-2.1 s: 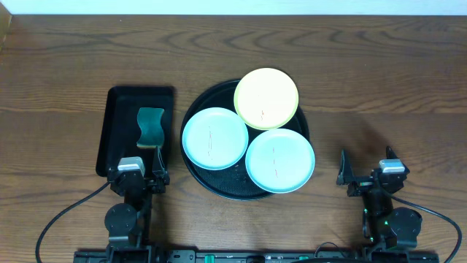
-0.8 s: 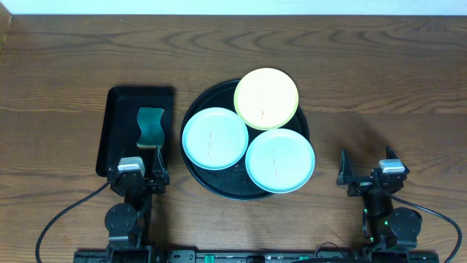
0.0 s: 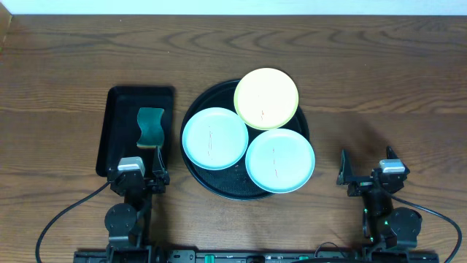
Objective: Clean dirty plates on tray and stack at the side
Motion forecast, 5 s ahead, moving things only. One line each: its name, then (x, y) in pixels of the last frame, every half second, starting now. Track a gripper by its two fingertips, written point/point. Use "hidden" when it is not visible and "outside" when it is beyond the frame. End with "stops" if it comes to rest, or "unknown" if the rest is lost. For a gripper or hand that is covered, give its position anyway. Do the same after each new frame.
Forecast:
robot's left gripper: (127, 152)/(156, 149) (127, 152)/(156, 149) (122, 138)/(152, 134) (117, 116)/(149, 112) (125, 102)/(155, 97) (126, 99)/(156, 94) (116, 102)/(147, 96) (117, 113)/(144, 107) (117, 113)/(144, 107) (116, 110)/(142, 104) (124, 115)/(149, 112)
robot's right gripper: (344, 150)/(385, 148) (345, 150)/(385, 148) (352, 140)/(396, 138) (354, 104)/(398, 102) (353, 88)/(395, 89) (316, 80)/(345, 84) (258, 106)/(275, 107) (243, 132)/(254, 130) (244, 132)/(250, 132) (246, 135)/(246, 135) (246, 135)/(246, 135)

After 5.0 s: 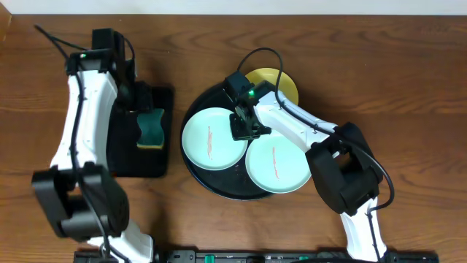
green sponge: (150, 128) (150, 128) (150, 127) (140, 109) (134, 112) (143, 114) (168, 117) (194, 128) (209, 138) (213, 142) (207, 136)
robot's left gripper: (123, 114)/(148, 110) (143, 132)/(160, 130) (150, 129)/(152, 129) (137, 108)/(139, 107) (131, 113)/(133, 112) (129, 113)/(131, 112) (160, 115)/(162, 115) (194, 128)/(196, 127) (207, 140)/(209, 140) (209, 145)/(211, 145) (204, 136)/(205, 135)

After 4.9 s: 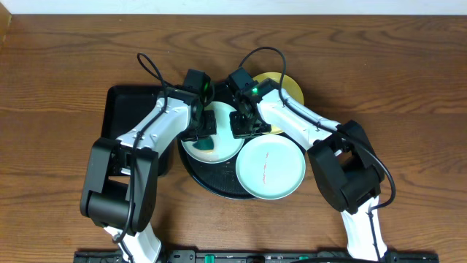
green sponge: (205, 133) (216, 146) (204, 136) (199, 136) (199, 139) (209, 146) (180, 118) (133, 110) (101, 119) (93, 123) (94, 124)
light blue plate: (212, 132) (214, 142) (213, 143) (213, 143) (213, 143) (213, 143) (213, 143) (211, 140) (188, 115) (155, 88) (145, 80)
light blue plate: (271, 167) (279, 160) stops
yellow plate: (271, 103) (262, 99) stops
robot's left gripper: (202, 134)/(204, 134) (216, 153)/(218, 153) (204, 135)/(206, 135) (204, 147)/(206, 146) (197, 140)/(199, 140) (212, 150)/(214, 150) (179, 107)/(181, 107) (124, 110)/(125, 109) (92, 123)/(93, 121) stops
robot's right gripper: (243, 134)/(244, 134) (243, 136)/(243, 136) (243, 136)/(243, 136) (243, 136)/(243, 136) (243, 136)/(243, 136) (243, 136)/(243, 136) (243, 137)/(243, 137) (242, 138)/(242, 138) (217, 97)/(217, 97) (179, 74)/(179, 74) (166, 45)/(166, 45)

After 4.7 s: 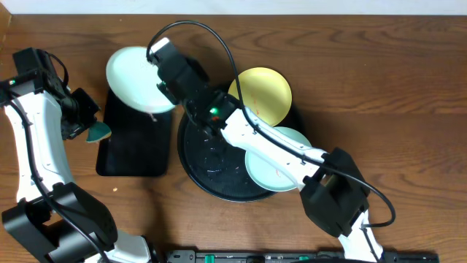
green sponge: (93, 123) (94, 124) (95, 125) (96, 126) (117, 122) (138, 117) (158, 113) stops
light blue plate: (143, 80) (146, 81) (150, 82) (155, 88) (219, 101) (282, 113) (346, 126) stops
robot's left gripper: (89, 124)/(91, 123) (89, 125)/(91, 123) (90, 125)/(91, 124) (93, 128)/(95, 127) (130, 118)/(132, 117) (154, 113)/(156, 113) stops
robot's right gripper: (173, 62)/(173, 62) (164, 41)/(164, 41) (161, 36)/(161, 36) (183, 67)/(183, 67) (301, 51)/(301, 51) (388, 99)/(388, 99) (379, 127)/(379, 127) (370, 125)/(379, 127) (326, 110)/(334, 110) (298, 123)/(305, 123) (310, 152)/(317, 153)

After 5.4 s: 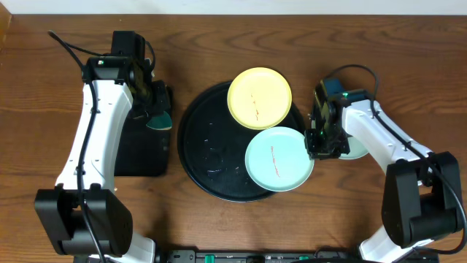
green sponge: (158, 111) (158, 111) (158, 111) (164, 111) (177, 112) (190, 123) (204, 141) (217, 159) (223, 158) (229, 157) (217, 159)
light blue plate: (279, 159) (252, 158) (224, 157) stops
robot's left gripper: (156, 110)/(158, 110) (156, 110)/(158, 110) (156, 110)/(158, 110) (166, 110)/(167, 109) (176, 110)/(178, 109) (191, 127)/(193, 127) (212, 155)/(214, 155) (220, 162)/(222, 162) (212, 162)/(214, 162) (231, 160)/(233, 160) (212, 162)/(214, 162)
robot's right gripper: (311, 158)/(318, 158) (299, 158)/(299, 158) (255, 153)/(255, 153) (252, 151)/(259, 151) (256, 153)/(259, 153) (256, 154)/(256, 154) stops

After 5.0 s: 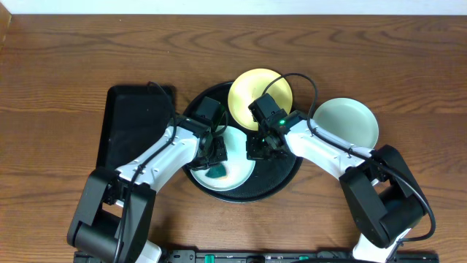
green sponge: (217, 159) (225, 159) (227, 160) (227, 161) (218, 160) (220, 160) (214, 153) (184, 138) (146, 120) (121, 123) (120, 127)
light blue plate: (222, 158) (222, 158) (222, 159) (222, 159) (221, 157) (221, 158) (221, 156) (221, 155) (222, 156) (222, 156) (216, 145)
robot's left gripper: (212, 162)/(214, 162) (225, 161)/(226, 161) (205, 163)/(207, 163) (228, 164)/(230, 164) (210, 163)/(212, 163) (232, 163)/(234, 164) (209, 155)/(211, 155) (199, 129)/(201, 128) (141, 120)/(143, 119) (118, 125)/(119, 124) (99, 135)/(101, 134)
robot's right gripper: (254, 155)/(254, 155) (253, 155)/(253, 155) (253, 155)/(253, 155) (253, 155)/(253, 155) (252, 156)/(252, 156) (253, 155)/(253, 155) (253, 155)/(253, 155) (254, 154)/(254, 154) (254, 154)/(255, 154) (253, 154)/(253, 154) (237, 112)/(237, 112)

